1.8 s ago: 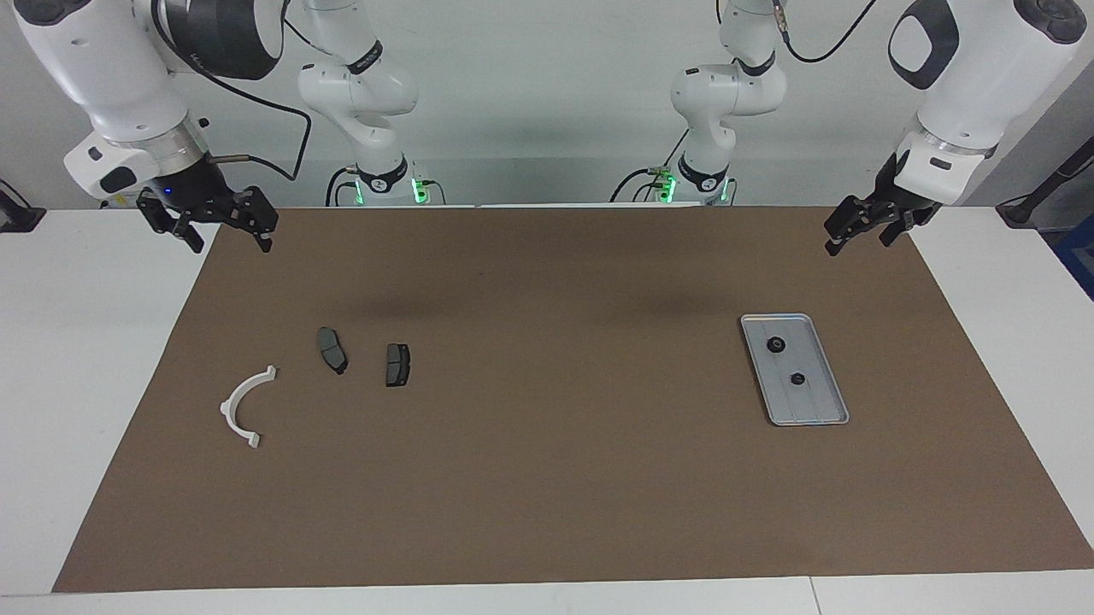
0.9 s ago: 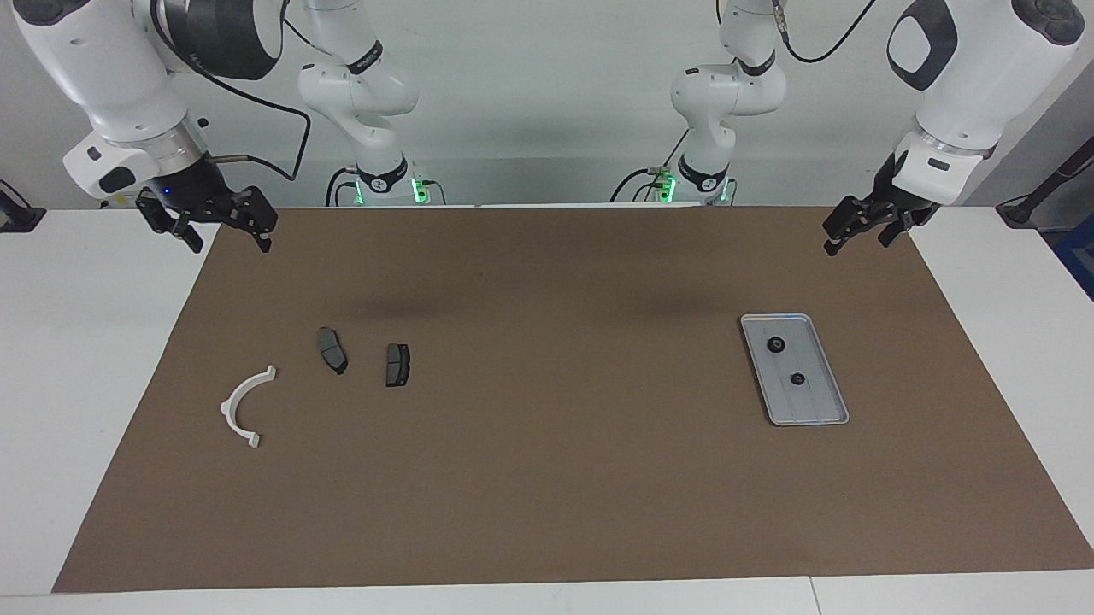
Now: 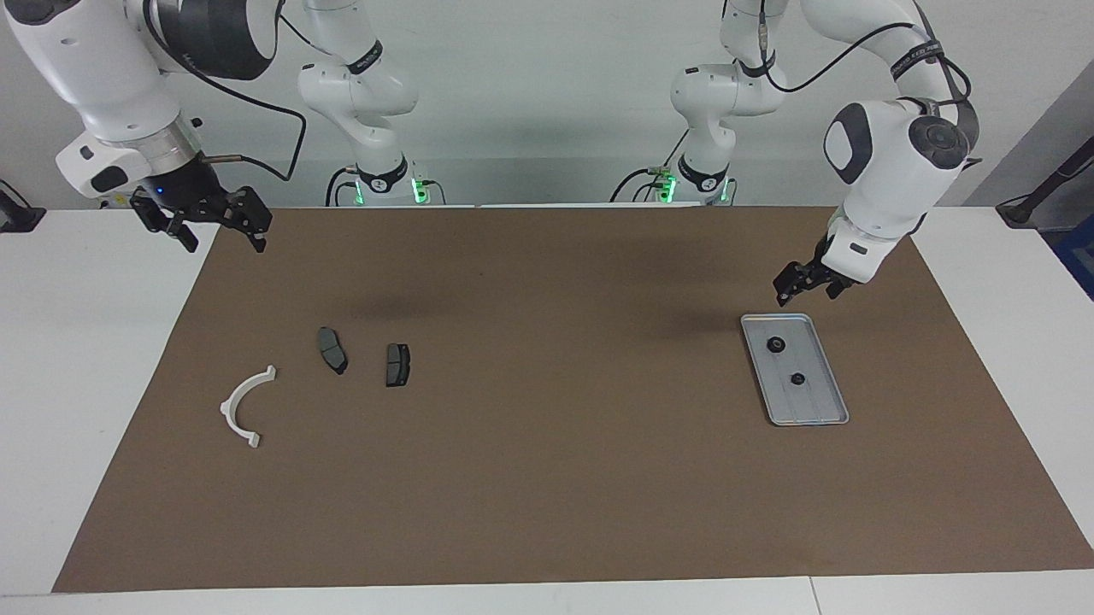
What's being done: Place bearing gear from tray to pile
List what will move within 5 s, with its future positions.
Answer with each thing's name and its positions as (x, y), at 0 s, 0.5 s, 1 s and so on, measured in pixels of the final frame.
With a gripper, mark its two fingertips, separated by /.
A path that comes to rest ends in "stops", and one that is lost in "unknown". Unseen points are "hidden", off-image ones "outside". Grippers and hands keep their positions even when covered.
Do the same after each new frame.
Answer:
large black bearing gear: (776, 345) (776, 345) (776, 345) (776, 345) (776, 345) (776, 345) (775, 345) (770, 346) (764, 347) (683, 350) (581, 368)
robot's left gripper: (784, 303)/(830, 295) (771, 314)/(814, 306) (772, 332)/(813, 323) (763, 343)/(799, 334) (761, 349)/(793, 341) (762, 353)/(793, 345) (765, 353)/(791, 347) (769, 353)/(783, 349) (779, 355)/(793, 350) (686, 357)/(699, 349) (584, 380)/(598, 371)

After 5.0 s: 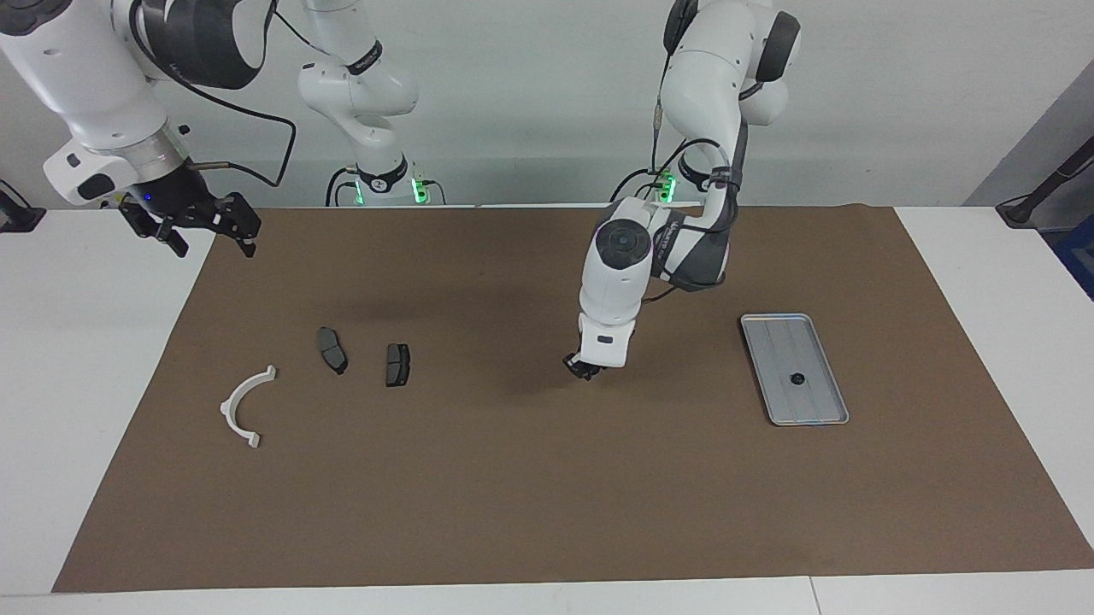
robot's left gripper: (586, 379)/(600, 369) (578, 389)/(591, 380) (576, 392)/(589, 383) (574, 394)/(594, 379) (606, 395)/(641, 367) (702, 387)/(744, 365) (750, 380)/(796, 368) (779, 382)/(819, 374) stops
robot's right gripper: (185, 252)/(248, 252) (186, 252)/(248, 252) (186, 252)/(248, 253) (186, 253)/(249, 253) (187, 253)/(250, 253) (187, 255)/(249, 255) (230, 306)/(291, 305) (346, 365)/(406, 364) (484, 367)/(537, 372) (524, 367)/(574, 373) (551, 365)/(600, 369)

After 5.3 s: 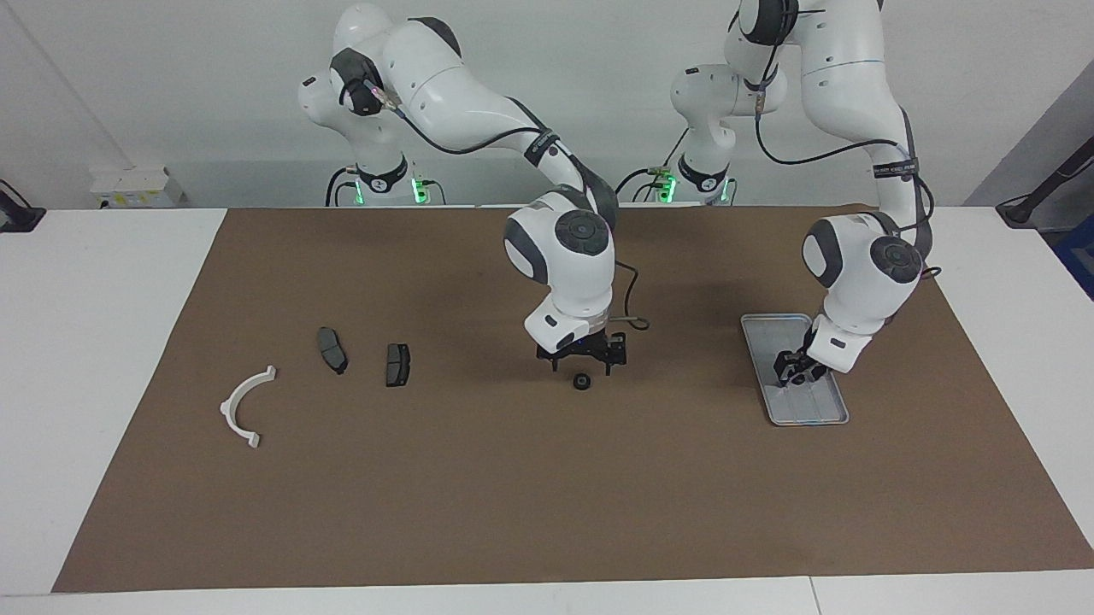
large black bearing gear: (581, 381) (581, 381) (581, 381) (581, 381) (581, 380) (534, 402) (369, 423) (279, 399) (295, 388) (299, 393) (302, 401)
small black bearing gear: (798, 379) (798, 379) (798, 379) (795, 379) (797, 381) (758, 384) (656, 374) (569, 365) (561, 375) stops
robot's left gripper: (785, 384)/(815, 378) (785, 383)/(811, 378) (787, 383)/(798, 381) (790, 384)/(800, 381) (794, 385)/(804, 382) (753, 390)/(762, 385) (655, 377)/(663, 371) (557, 368)/(565, 362) (557, 381)/(566, 375) (558, 382)/(567, 375) (559, 386)/(585, 365)
robot's right gripper: (557, 369)/(606, 373) (562, 379)/(610, 382) (557, 382)/(603, 386) (563, 382)/(601, 385) (576, 382)/(593, 383) (522, 407)/(541, 408) (350, 431)/(372, 427) (260, 397)/(282, 393) (286, 392)/(305, 388) (291, 397)/(311, 393) (293, 406)/(313, 402)

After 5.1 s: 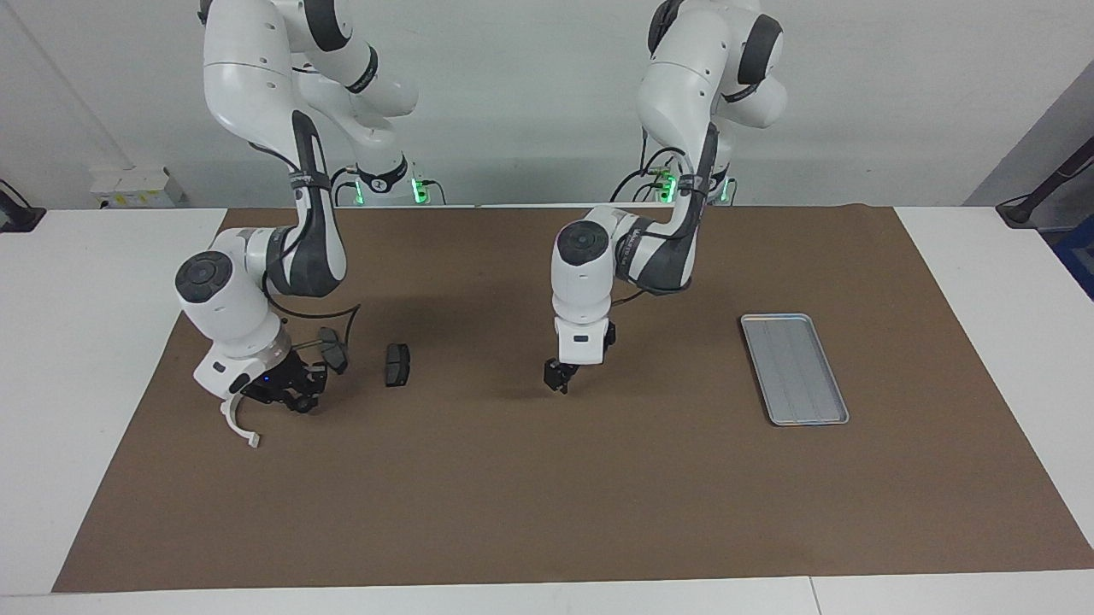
robot's left gripper: (565, 391)/(596, 364) (682, 350)/(718, 320) (809, 271)/(854, 251) (840, 243)/(887, 228) (834, 235)/(883, 223) (820, 240)/(868, 228) (816, 240)/(865, 228) (806, 239)/(856, 229) stops
robot's right gripper: (294, 407)/(313, 403) (294, 407)/(313, 403) (294, 407)/(313, 403) (298, 408)/(316, 405) (292, 411)/(324, 404) (273, 373)/(328, 365) (374, 336)/(432, 334) (481, 329)/(534, 332) (526, 361)/(577, 364) (538, 378)/(586, 379) (536, 378)/(583, 377)

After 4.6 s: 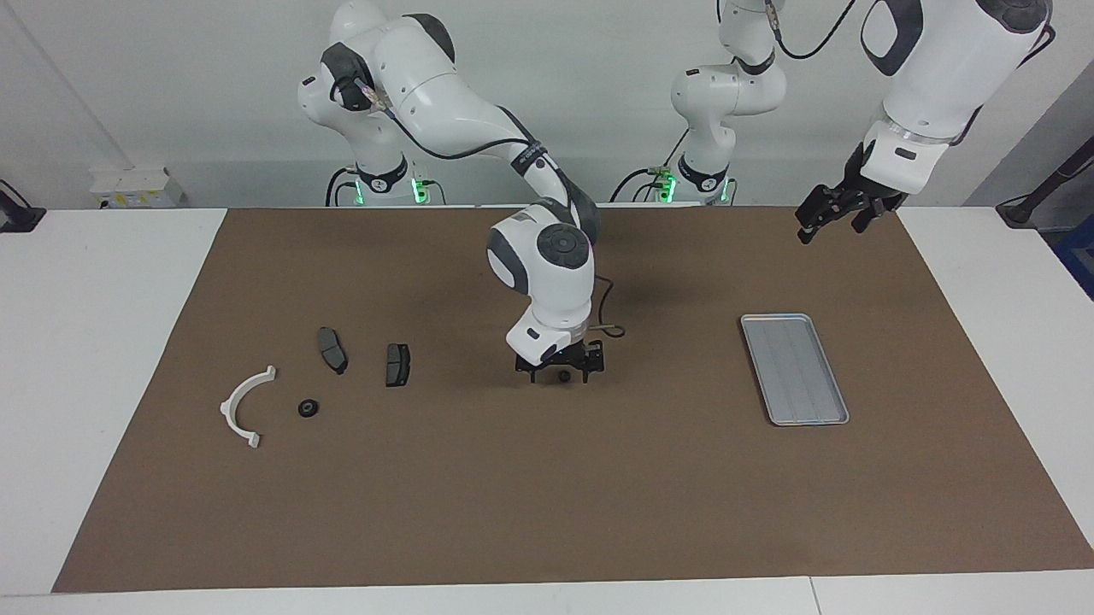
small black bearing gear: (564, 376) (564, 376) (564, 376) (564, 376) (564, 376) (564, 376) (564, 376) (564, 376) (564, 376) (563, 377) (527, 393)
robot's right gripper: (535, 381)/(583, 381) (540, 375)/(587, 374) (543, 370)/(589, 369) (544, 370)/(585, 369) (545, 373)/(583, 372) (545, 373)/(582, 372) (545, 375)/(583, 373) (548, 375)/(581, 374) (552, 376)/(576, 375) (558, 376)/(570, 376) (538, 391)/(550, 391)

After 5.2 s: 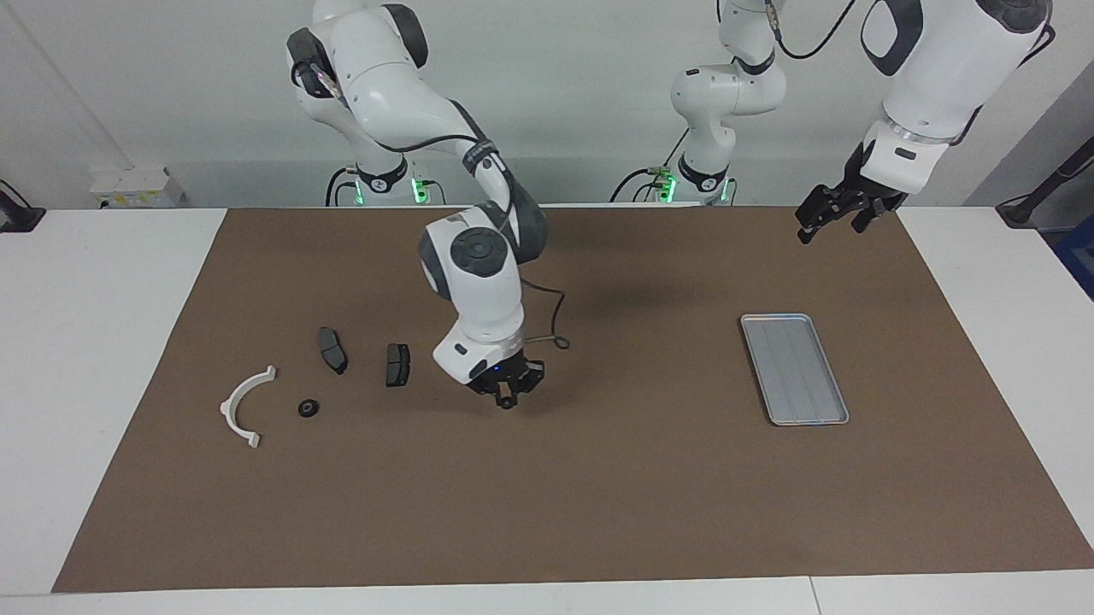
small black bearing gear: (506, 403) (359, 420) (346, 419) (352, 416) (356, 407) (359, 400) stops
robot's right gripper: (500, 402)/(512, 402) (351, 419)/(365, 416) (341, 422)/(354, 420) (346, 417)/(358, 414) (351, 408)/(363, 405) (353, 400)/(365, 397) (348, 397)/(371, 393) (335, 400)/(376, 392) (304, 391)/(359, 382) (250, 296)/(314, 291) (234, 241)/(299, 239)

